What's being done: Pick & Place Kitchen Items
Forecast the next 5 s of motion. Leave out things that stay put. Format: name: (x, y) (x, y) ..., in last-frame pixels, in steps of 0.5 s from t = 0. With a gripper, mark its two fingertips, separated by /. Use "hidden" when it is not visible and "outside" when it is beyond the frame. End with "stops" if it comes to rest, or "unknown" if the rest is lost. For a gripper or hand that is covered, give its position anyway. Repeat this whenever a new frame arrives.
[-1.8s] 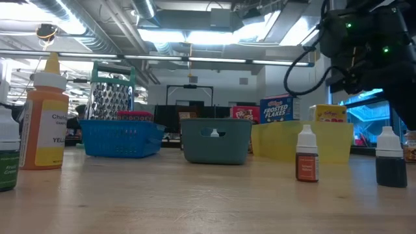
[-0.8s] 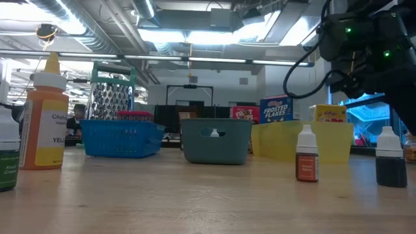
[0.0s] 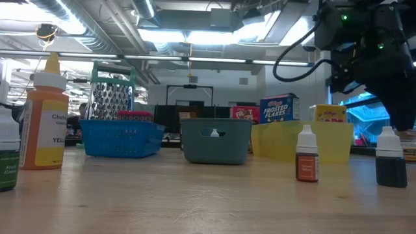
robot's right gripper: (403, 132)/(408, 133) (402, 131)/(407, 132) (388, 110)/(392, 113) (395, 118)/(398, 119) (397, 132)/(400, 132) (392, 133)/(396, 133) (391, 133)/(395, 133) (395, 133)/(398, 133) (388, 110)/(389, 106) (377, 50)/(377, 62) (391, 80)/(380, 97)

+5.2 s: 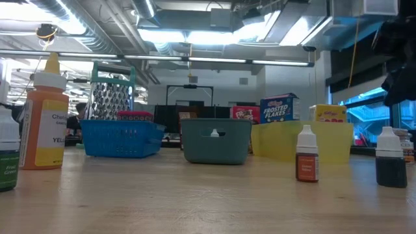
small clear jar with orange label: (401, 146) (401, 146) (401, 146) (401, 146) (398, 146) (396, 146) stops
robot's right gripper: (399, 91)/(387, 106) (400, 97)/(389, 111) (403, 96)/(391, 112) (409, 121)/(402, 129) (415, 119)/(404, 130) (404, 122)/(397, 130) (394, 122)/(389, 129) (392, 118)/(384, 126) (396, 120)/(387, 128) (396, 122)/(388, 130) (397, 141)/(389, 143)

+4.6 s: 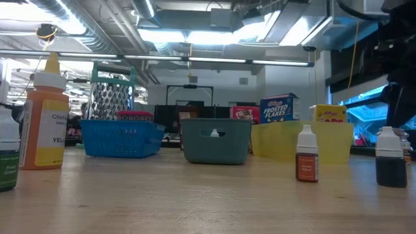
small clear jar with orange label: (396, 146) (392, 145) (388, 145) (385, 145) (383, 144) (385, 130) (366, 81) (306, 28) (268, 4) hidden hidden
robot's left gripper: outside outside outside outside outside outside outside outside outside (118, 18)/(116, 20) outside
robot's right gripper: (397, 126)/(389, 132) (398, 144)/(389, 145) (397, 157)/(389, 154) (394, 158)/(387, 155) (389, 157)/(383, 155) (392, 144)/(386, 144) (380, 89)/(373, 95) (307, 21)/(298, 31) outside/(259, 4) outside/(256, 1) outside

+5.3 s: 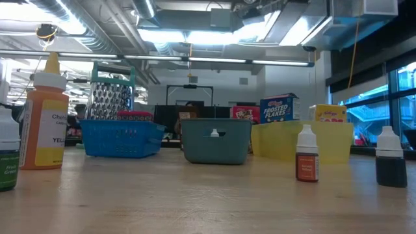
small clear jar with orange label: hidden (229, 1) (219, 2) (214, 6) (214, 6) (215, 7) (218, 9) stops
robot's left gripper: outside outside (188, 1)/outside (201, 5)/outside outside (206, 18)/(201, 6) (212, 20)/(207, 9) (211, 16)/(206, 4) (213, 12)/outside (214, 16)/outside (216, 16)/outside
robot's right gripper: outside (228, 9)/(225, 12) (220, 3)/(217, 6) (219, 9)/(217, 13) (218, 6)/(215, 11) (219, 8)/(216, 13) stops

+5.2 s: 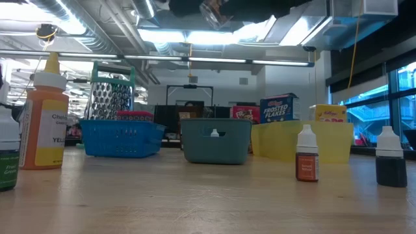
robot's left gripper: (221, 8)/outside (222, 31)/(219, 13) (224, 35)/(221, 18) (225, 34)/(223, 19) (224, 34)/(222, 23) (224, 33)/(222, 23) (230, 16)/(227, 3) (236, 1)/outside outside outside outside
robot's right gripper: (220, 12)/(217, 17) (220, 12)/(217, 17) (220, 12)/(217, 17) (220, 11)/(217, 16) (219, 13)/(216, 20) (220, 10)/(216, 18) outside outside outside outside outside

